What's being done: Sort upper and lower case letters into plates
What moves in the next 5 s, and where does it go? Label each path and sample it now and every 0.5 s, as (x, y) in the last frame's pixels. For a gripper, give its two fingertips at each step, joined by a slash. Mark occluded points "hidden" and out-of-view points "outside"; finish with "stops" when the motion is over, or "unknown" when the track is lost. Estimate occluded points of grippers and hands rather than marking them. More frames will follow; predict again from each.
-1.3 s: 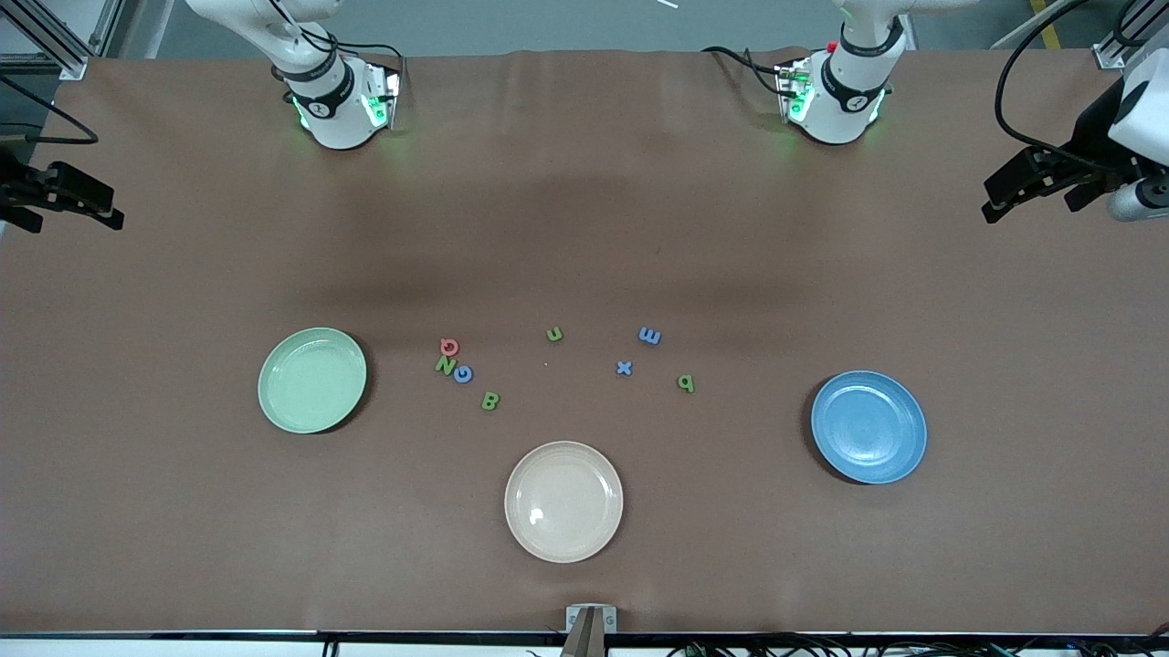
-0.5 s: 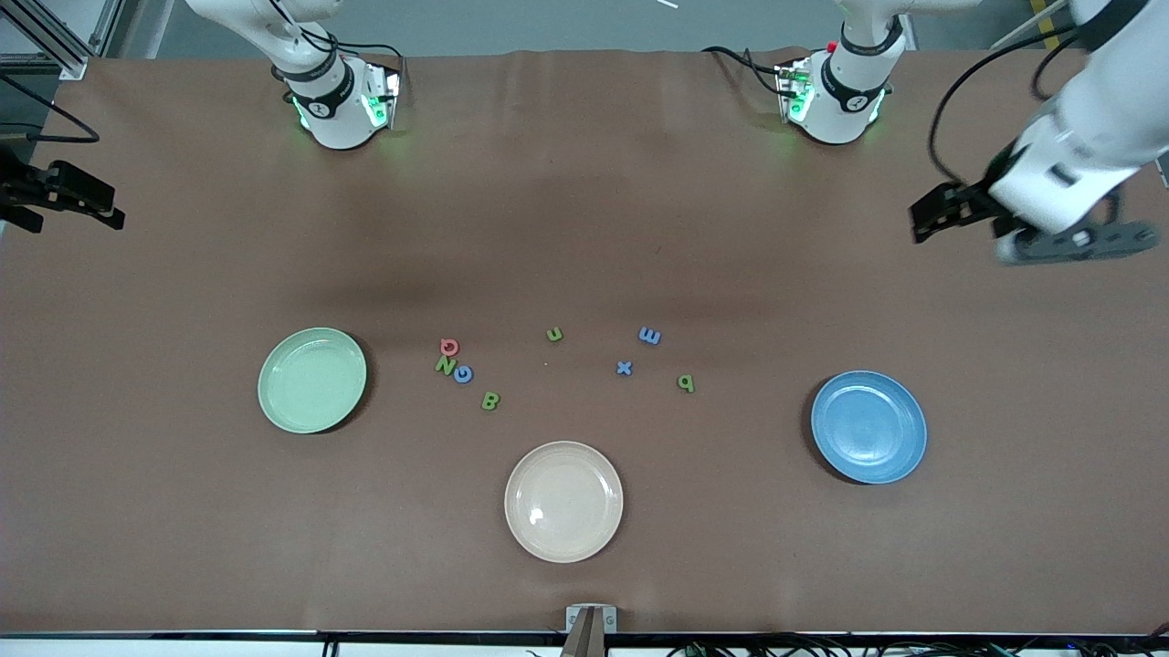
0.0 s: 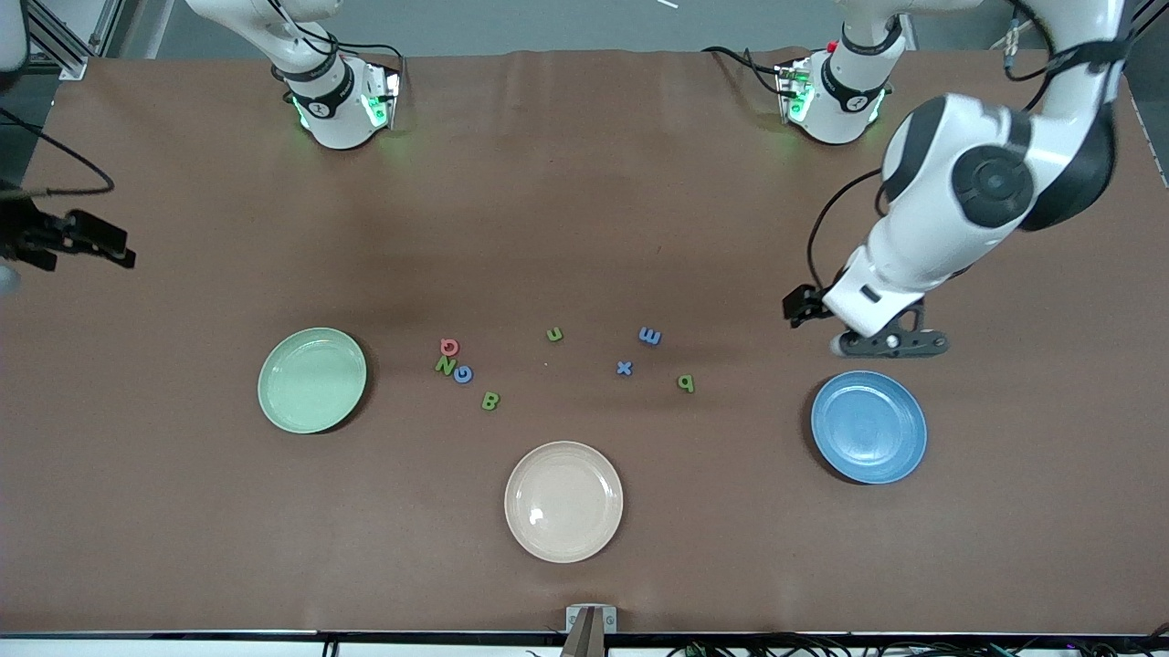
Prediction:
green letter p: (685, 383) hidden hidden hidden hidden hidden hidden hidden hidden hidden (873, 416)
robot's left gripper: (793, 323)/(854, 322) (696, 362)/(744, 358) (671, 379)/(704, 376) (668, 385)/(692, 383) (677, 387)/(693, 385) (718, 401)/(732, 398) (867, 414)/(881, 409) (871, 420)/(888, 414) (800, 407)/(846, 388) (708, 361)/(750, 336) (643, 343)/(670, 308)
robot's right gripper: (61, 262)/(131, 260) (134, 330)/(193, 330) (299, 351)/(352, 359) (420, 351)/(467, 354) (433, 345)/(479, 348) (430, 347)/(475, 349) (433, 346)/(472, 348) (444, 346)/(467, 347) (428, 346)/(445, 347) (301, 365)/(319, 362) (312, 359)/(328, 356)

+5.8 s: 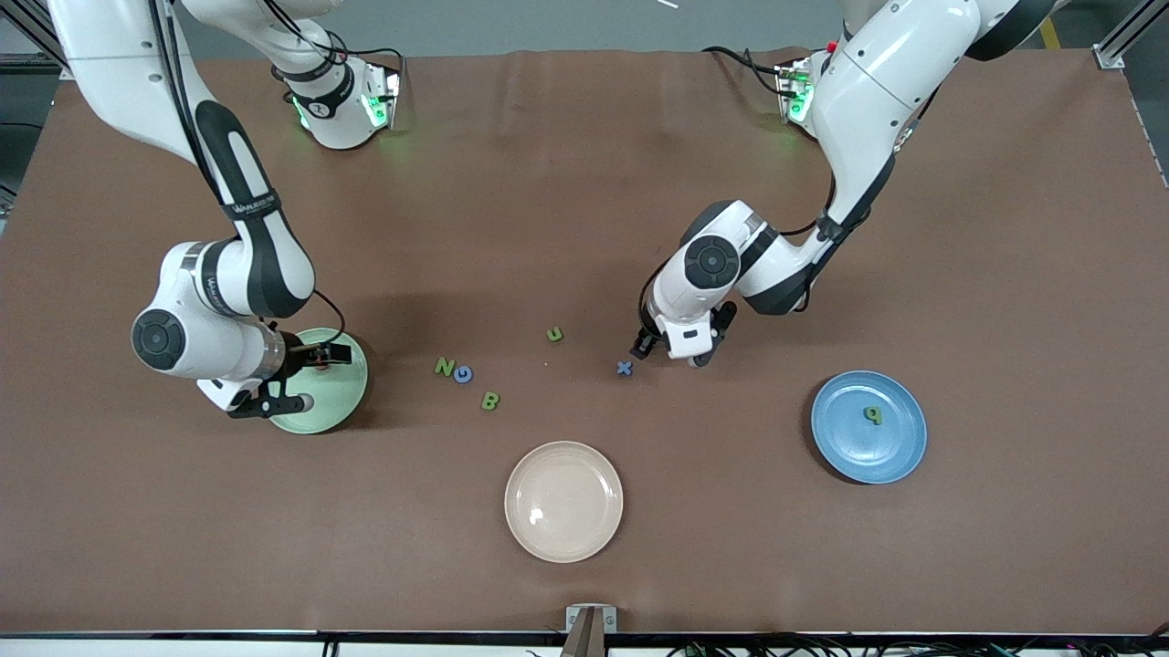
blue letter m: hidden hidden hidden (671, 355) (731, 394) (797, 409) hidden (862, 423) stops
robot's left gripper: (637, 347)/(655, 318) (638, 349)/(653, 323) (642, 350)/(652, 331) (655, 362)/(661, 351) (746, 410)/(752, 397) (802, 422)/(809, 410) (849, 428)/(857, 416) (864, 430)/(878, 411) (794, 424)/(824, 386) (671, 382)/(703, 346) (634, 385)/(651, 347)
robot's right gripper: (306, 361)/(351, 356) (352, 368)/(398, 375) (393, 376)/(436, 385) (405, 376)/(448, 386) (418, 368)/(461, 379) (420, 365)/(461, 375) (435, 364)/(454, 368) (397, 366)/(413, 369) (309, 374)/(325, 375) (328, 380)/(343, 380) (323, 378)/(355, 378)

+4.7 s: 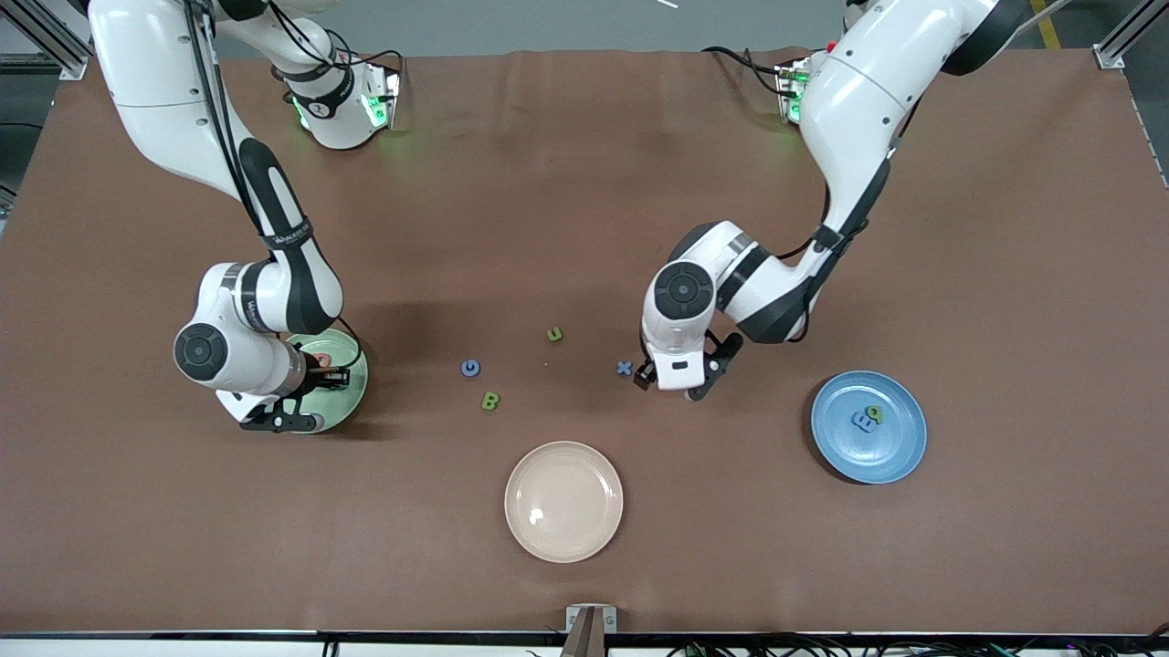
blue letter x: (625, 367) hidden hidden hidden hidden hidden hidden hidden hidden (853, 396) (853, 396)
robot's left gripper: (650, 377)/(678, 342) (627, 385)/(639, 348) (623, 381)/(630, 348) (623, 377)/(627, 354) (649, 391)/(652, 378) (750, 417)/(756, 404) (840, 430)/(847, 417) (862, 418)/(872, 402) (819, 428)/(846, 387) (685, 385)/(718, 350) (586, 337)/(612, 318)
robot's right gripper: (331, 380)/(347, 380) (323, 373)/(367, 375) (422, 357)/(469, 364) (448, 363)/(491, 370) (454, 367)/(486, 372) (460, 369)/(477, 372) (418, 371)/(435, 374) (299, 386)/(316, 385) (285, 393)/(302, 391) (285, 392)/(311, 389) (292, 383)/(339, 384)

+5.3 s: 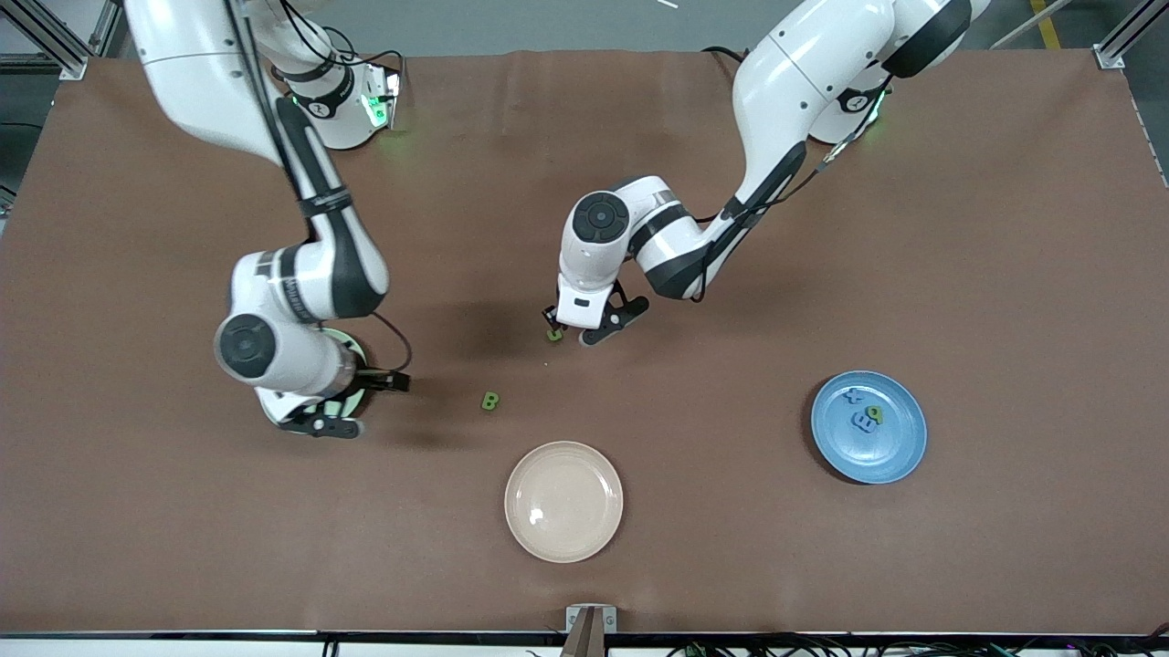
green letter u: (553, 334) hidden hidden hidden hidden hidden hidden hidden hidden (895, 431) (895, 431)
robot's left gripper: (562, 325)/(587, 309) (551, 336)/(573, 323) (548, 339)/(568, 327) (547, 338)/(567, 326) (548, 334)/(559, 328) (608, 382)/(618, 373) (736, 422)/(747, 412) (836, 435)/(847, 426) (874, 438)/(898, 422) (911, 427)/(964, 401) (981, 348)/(1055, 330)
robot's right gripper: (353, 379)/(401, 385) (428, 381)/(472, 396) (465, 387)/(507, 405) (480, 396)/(507, 408) (483, 401)/(495, 407) (411, 398)/(424, 401) (311, 387)/(326, 388) (295, 390)/(308, 391) (305, 392)/(318, 392) (288, 388)/(327, 387) (176, 338)/(234, 340)

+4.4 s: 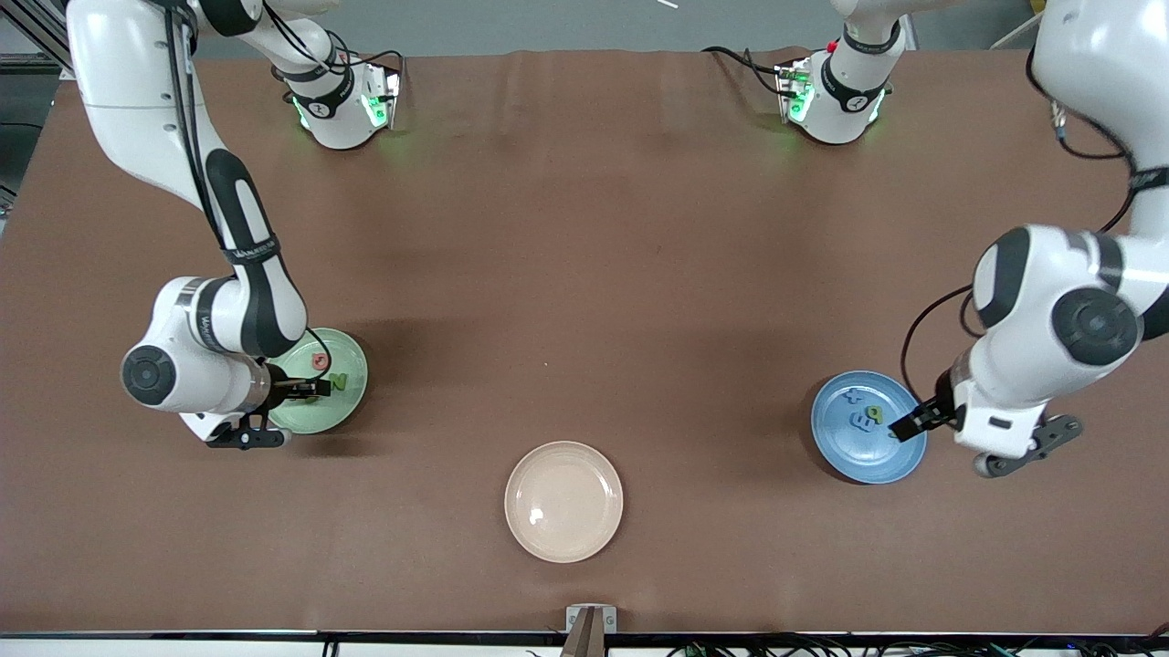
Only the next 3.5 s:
robot's left gripper: (902, 432)/(953, 404) (977, 358)/(1050, 338) (1007, 271)/(1089, 261) (1014, 224)/(1092, 217) (983, 213)/(1061, 209) (979, 213)/(1058, 209) (984, 214)/(1063, 209) (993, 215)/(1071, 209)
robot's right gripper: (293, 388)/(328, 388) (192, 347)/(248, 349) (94, 309)/(159, 315) (88, 314)/(156, 319) (72, 288)/(140, 293) (77, 236)/(143, 236) (66, 212)/(136, 211) (68, 204)/(138, 202)

